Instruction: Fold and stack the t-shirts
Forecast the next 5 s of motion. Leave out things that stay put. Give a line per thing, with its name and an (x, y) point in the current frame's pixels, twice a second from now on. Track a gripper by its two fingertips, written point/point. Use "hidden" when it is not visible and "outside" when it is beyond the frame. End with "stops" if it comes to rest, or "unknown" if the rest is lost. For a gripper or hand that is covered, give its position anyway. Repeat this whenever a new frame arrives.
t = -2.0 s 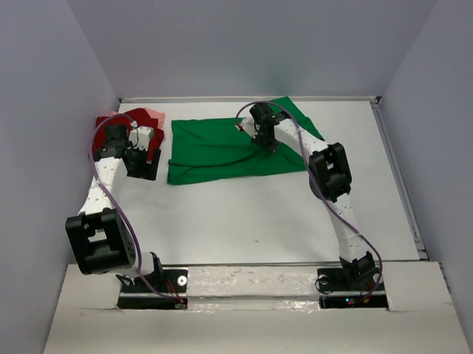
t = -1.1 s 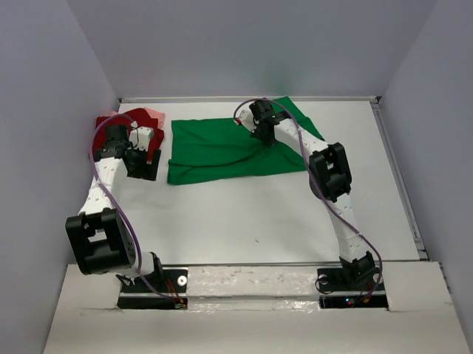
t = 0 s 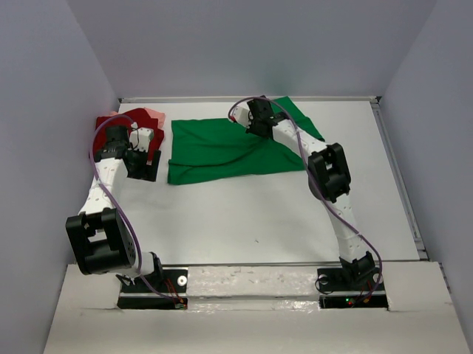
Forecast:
robot's left gripper: (131, 173)/(155, 178) (131, 173)/(154, 178) (131, 174)/(155, 178) (135, 172)/(158, 178) (164, 160)/(181, 174) (200, 154)/(210, 170) (203, 152)/(214, 167) (208, 151)/(217, 166) (207, 151)/(216, 164) (203, 149)/(212, 162) (205, 140)/(214, 153)
robot's right gripper: (267, 129)/(267, 129) (262, 134)/(262, 134) (259, 137)/(262, 127) (268, 101)/(273, 91) (300, 122)/(308, 112) (324, 164)/(333, 158) (319, 175)/(325, 170) (317, 175)/(324, 171) (316, 177)/(322, 172) stops

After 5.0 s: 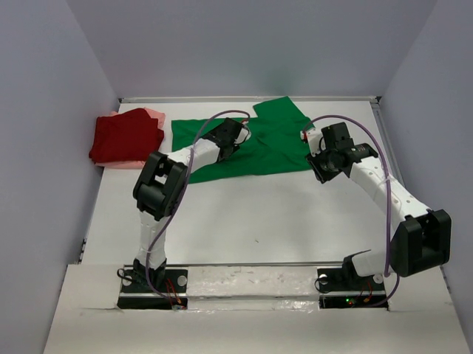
robot's left gripper: (205, 139)/(214, 153) (205, 136)/(214, 149) (183, 123)/(189, 127) (175, 122)/(194, 130) (179, 117)/(194, 121) (171, 123)/(186, 124) (168, 118)/(183, 117) (173, 120)/(182, 120) (176, 121)/(179, 121) (180, 121)/(182, 121) (182, 123)/(184, 123)
robot's right gripper: (317, 178)/(322, 174) (321, 174)/(326, 170) (313, 125)/(315, 124) (312, 120)/(322, 115) (312, 118)/(329, 111) (311, 118)/(327, 112) (311, 120)/(325, 115) (311, 123)/(323, 117) (308, 117)/(320, 112) (298, 125)/(309, 121) (296, 121)/(307, 117)

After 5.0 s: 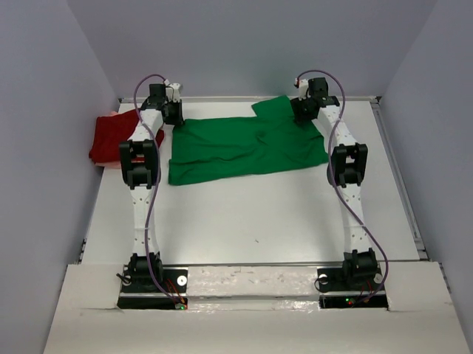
robot's left gripper: (182, 123)/(184, 123) (191, 124)/(193, 124) (190, 124)/(190, 124) (189, 124)/(189, 124) (190, 125)/(190, 125) (190, 125)/(190, 125) (190, 125)/(190, 125) (186, 125)/(186, 125) (177, 112)/(177, 112) (177, 120)/(177, 120) (176, 117)/(176, 117)
robot's right gripper: (296, 121)/(307, 117) (296, 118)/(308, 113) (295, 119)/(307, 114) (293, 115)/(306, 109) (294, 109)/(307, 104) (296, 115)/(305, 111) (300, 114)/(300, 114) (301, 116)/(301, 116) (302, 115)/(302, 115) (306, 111)/(306, 111) (309, 112)/(309, 112)

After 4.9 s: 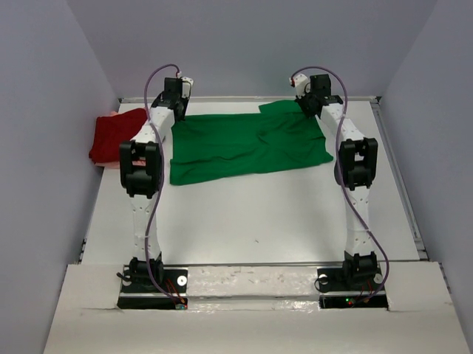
green t-shirt: (249, 142) (250, 145) (253, 151) (253, 152) (253, 153) (253, 154) stops
robot's left gripper: (176, 116)/(176, 116) (175, 122)/(175, 122) (176, 137)/(176, 137) (177, 144)/(177, 144) (179, 149)/(179, 149) (179, 150)/(179, 150) (180, 152)/(180, 152) (175, 151)/(181, 154) (164, 149)/(183, 159) (148, 135)/(170, 147) (123, 144)/(148, 153)
robot's right gripper: (309, 111)/(309, 111) (311, 113)/(311, 113) (314, 119)/(314, 119) (315, 126)/(315, 126) (315, 133)/(315, 133) (314, 138)/(314, 138) (312, 141)/(315, 138) (313, 142)/(318, 136) (316, 140)/(322, 133) (318, 121)/(325, 114) (302, 91)/(305, 89)

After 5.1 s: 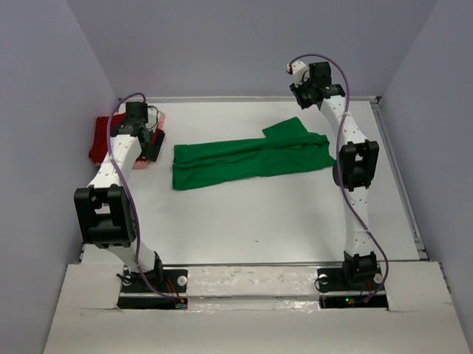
robot's left gripper: (123, 149)/(148, 158) (129, 150)/(153, 157) (132, 152)/(156, 159) (133, 154)/(157, 161) (133, 155)/(157, 162) (134, 156)/(158, 162) (135, 151)/(159, 158) (137, 150)/(160, 157) (137, 147)/(161, 154) (138, 147)/(162, 154) (141, 150)/(164, 157)
robot's right gripper: (297, 102)/(301, 100) (286, 118)/(292, 114) (277, 130)/(282, 124) (278, 129)/(284, 124) (279, 127)/(283, 123) (280, 126)/(280, 126) (283, 128)/(283, 128) (288, 113)/(288, 113) (293, 141)/(293, 141) (293, 156)/(293, 156) (287, 170)/(288, 169)

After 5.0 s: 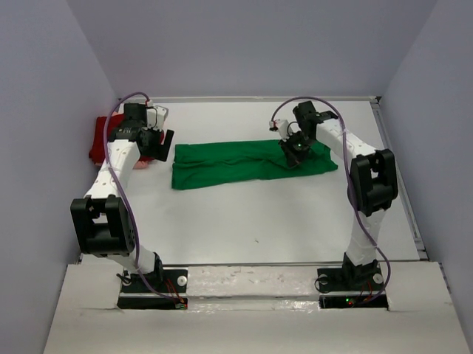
robot's right gripper: (288, 167)/(288, 167) (284, 181)/(289, 175) (285, 159)/(290, 153) (280, 163)/(285, 158) (282, 165)/(289, 157) (280, 166)/(287, 158) (275, 174)/(280, 168) (279, 167)/(284, 162) (289, 152)/(294, 148) (297, 156)/(303, 152) (302, 157)/(302, 157)

